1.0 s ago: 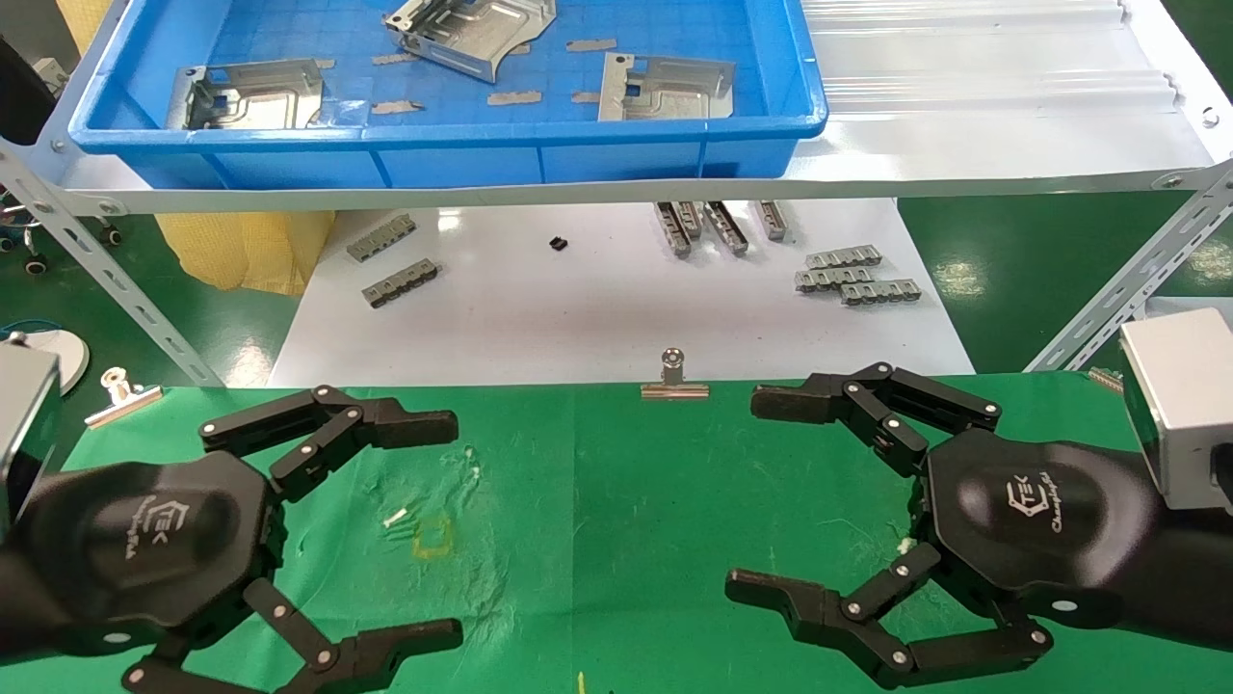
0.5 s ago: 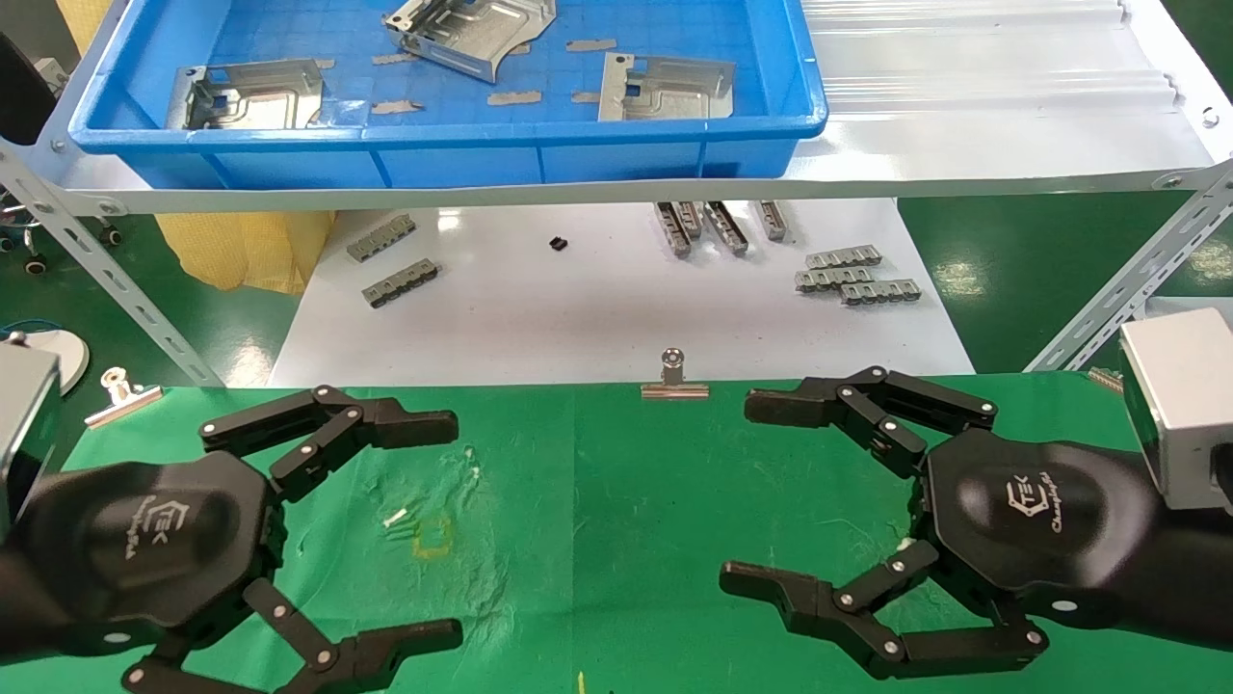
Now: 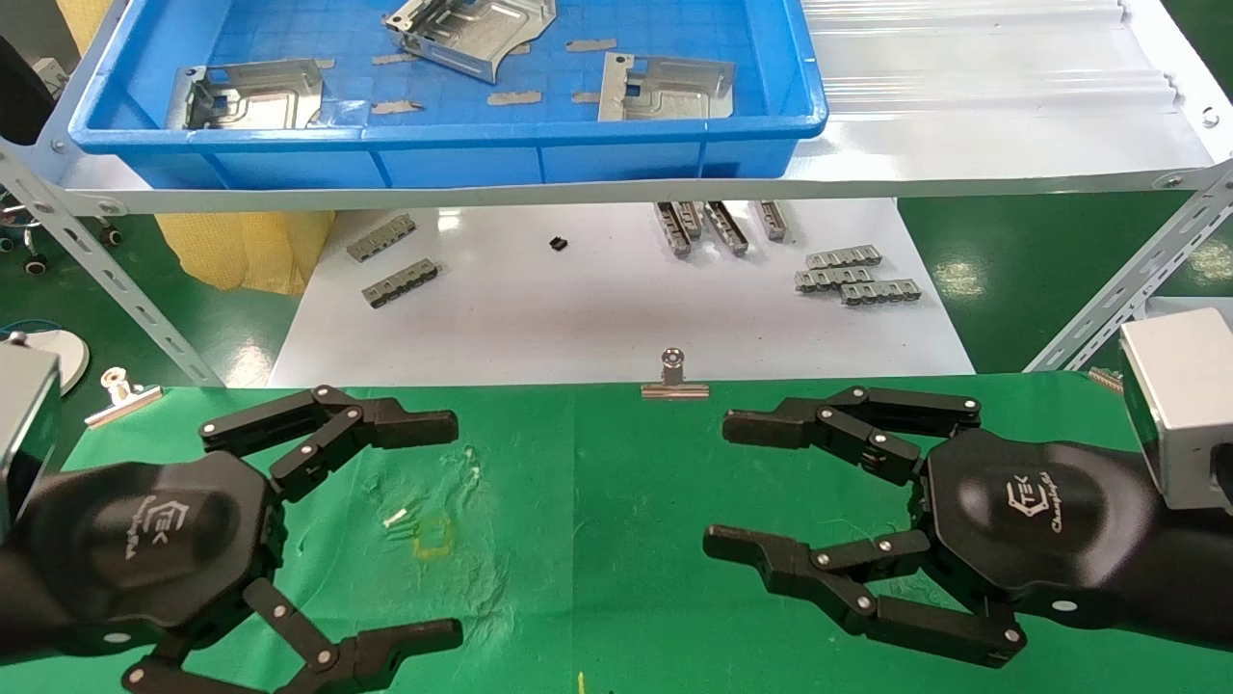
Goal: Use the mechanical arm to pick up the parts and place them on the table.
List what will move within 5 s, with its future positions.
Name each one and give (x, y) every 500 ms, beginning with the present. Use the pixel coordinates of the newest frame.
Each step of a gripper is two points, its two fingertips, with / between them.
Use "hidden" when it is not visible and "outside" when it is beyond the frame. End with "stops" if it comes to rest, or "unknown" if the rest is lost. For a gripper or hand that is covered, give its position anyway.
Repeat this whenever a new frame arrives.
stamped metal bracket: (474, 23) (474, 23) (474, 23) (474, 23) (474, 23) (476, 24) (480, 26) (484, 27) (493, 66) (503, 104) (501, 181)
robot's left gripper: (454, 611)/(452, 443) (454, 611)/(452, 443) (453, 602)/(451, 433) (479, 265)/(443, 149) outside outside (481, 16)/outside (460, 11)/outside outside outside (468, 139)/(465, 121)
robot's right gripper: (782, 532)/(788, 436) (772, 498)/(775, 462) (771, 483)/(772, 475) (771, 482)/(772, 475) (771, 482)/(772, 475) (771, 484)/(772, 473) (773, 503)/(777, 457) (785, 539)/(792, 432) (798, 558)/(804, 421) stops

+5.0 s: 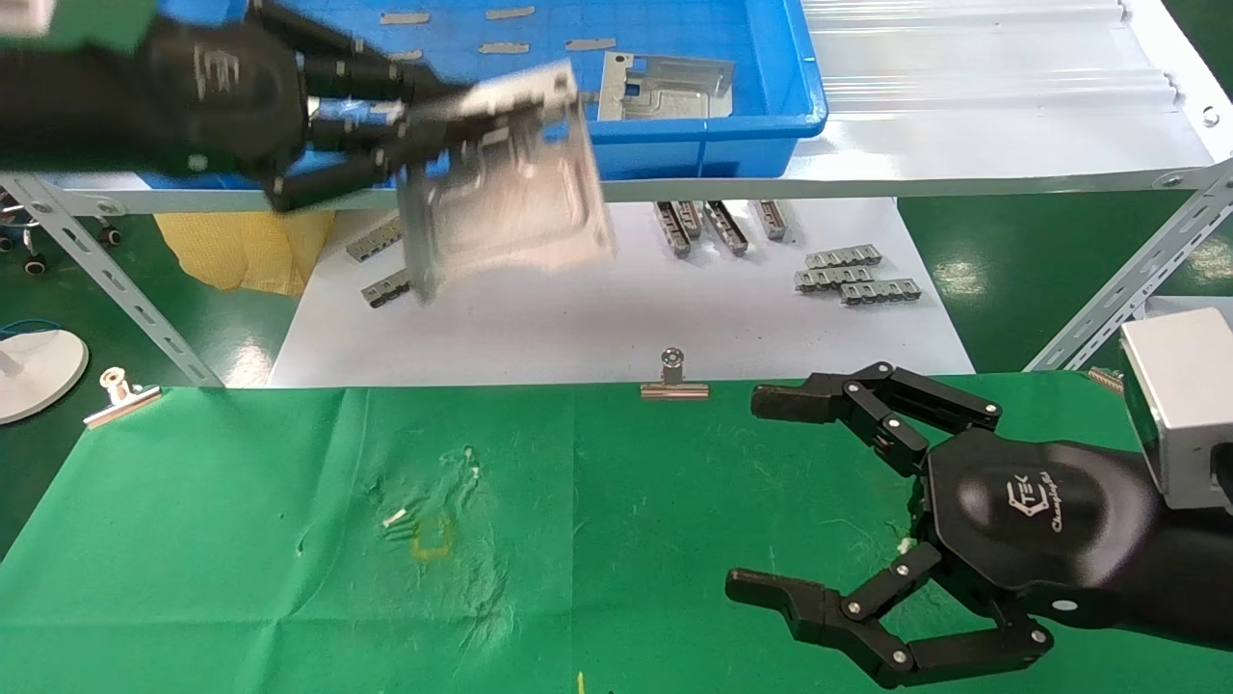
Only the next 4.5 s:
stamped metal bracket: (501, 181) (448, 453) (437, 528) (444, 517) stops
robot's left gripper: (468, 139)/(465, 121) (455, 414)/(456, 399) (442, 469)/(444, 457) (445, 470)/(447, 452) (454, 445)/(450, 400) (456, 455)/(445, 379) (470, 460)/(454, 368) (472, 473)/(454, 368) (463, 522)/(450, 393) (453, 623)/(452, 450)

